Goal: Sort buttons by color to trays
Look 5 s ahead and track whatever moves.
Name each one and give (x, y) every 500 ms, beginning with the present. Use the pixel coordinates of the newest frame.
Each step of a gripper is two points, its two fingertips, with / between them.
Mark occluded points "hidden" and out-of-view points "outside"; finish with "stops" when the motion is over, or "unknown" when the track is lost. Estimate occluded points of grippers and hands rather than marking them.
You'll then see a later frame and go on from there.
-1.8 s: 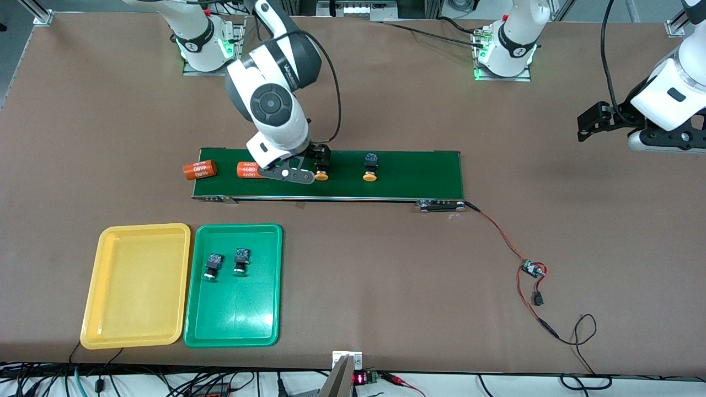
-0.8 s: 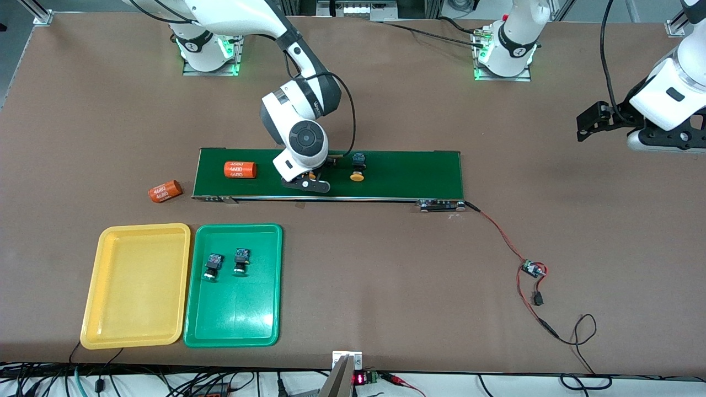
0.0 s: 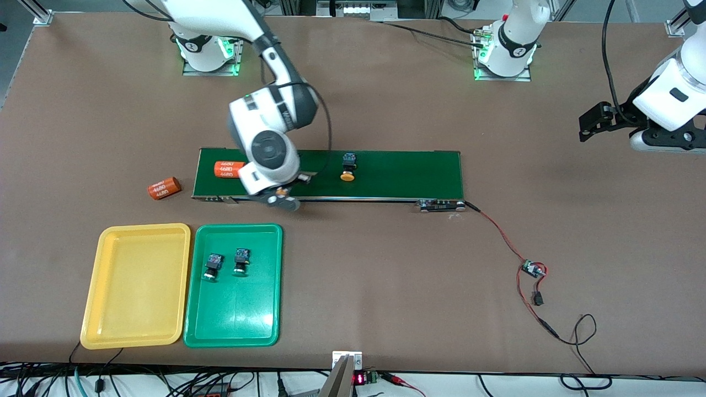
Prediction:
yellow-capped black push button: (284, 191) (231, 213) (178, 236) (155, 249) (157, 256) stops
yellow-capped black push button: (349, 167) (342, 167) (336, 167) (330, 167) (323, 167) (317, 167) (311, 167) (305, 167) (299, 167) (293, 168) (287, 169)
orange cylinder: (229, 169) (224, 169) (218, 169) (212, 169) (205, 169) (199, 169) (188, 171) hidden hidden (185, 147) (185, 147)
robot's right gripper: (280, 177)/(293, 181) (212, 209)/(225, 216) (163, 229)/(177, 233) (143, 250)/(158, 249) (145, 254)/(163, 252) (135, 248)/(168, 245) (164, 205)/(197, 205) (226, 175)/(259, 178) (270, 166)/(301, 172) (280, 167)/(309, 173) (275, 165)/(302, 171)

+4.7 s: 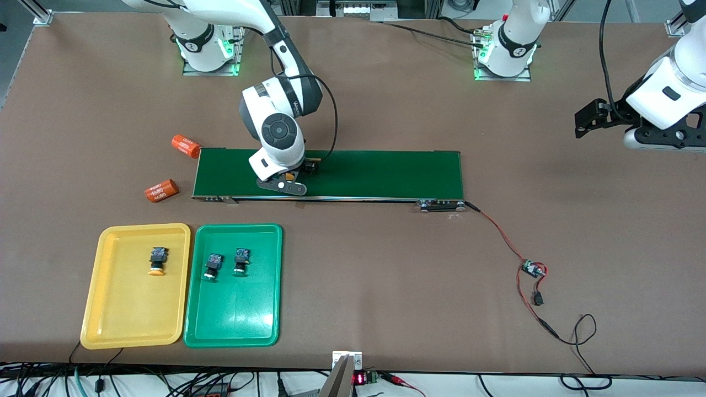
yellow-capped black push button: (290, 169) (283, 172) (249, 193) (167, 222) (125, 240) (123, 253) stops
robot's right gripper: (277, 166)/(305, 172) (279, 168)/(296, 171) (245, 191)/(259, 195) (152, 230)/(165, 232) (116, 242)/(129, 240) (118, 258)/(131, 255) (112, 259)/(140, 255) (100, 240)/(131, 238) (74, 199)/(107, 200) (83, 167)/(123, 170) (32, 150)/(72, 159)

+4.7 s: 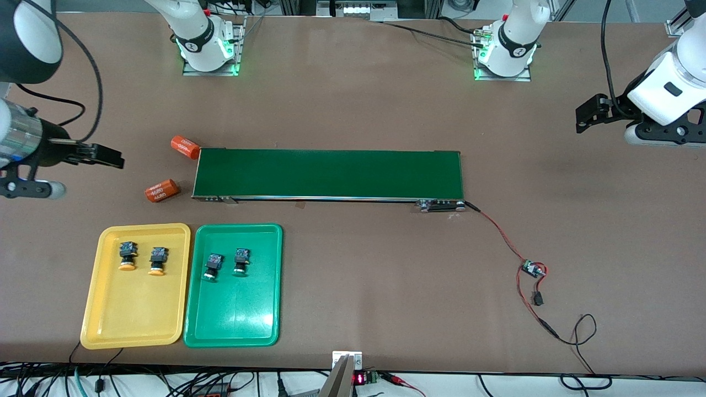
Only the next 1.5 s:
robot's right gripper: (77, 160)/(118, 164) (11, 143)/(51, 153) (16, 120)/(59, 127) (19, 114)/(63, 120)

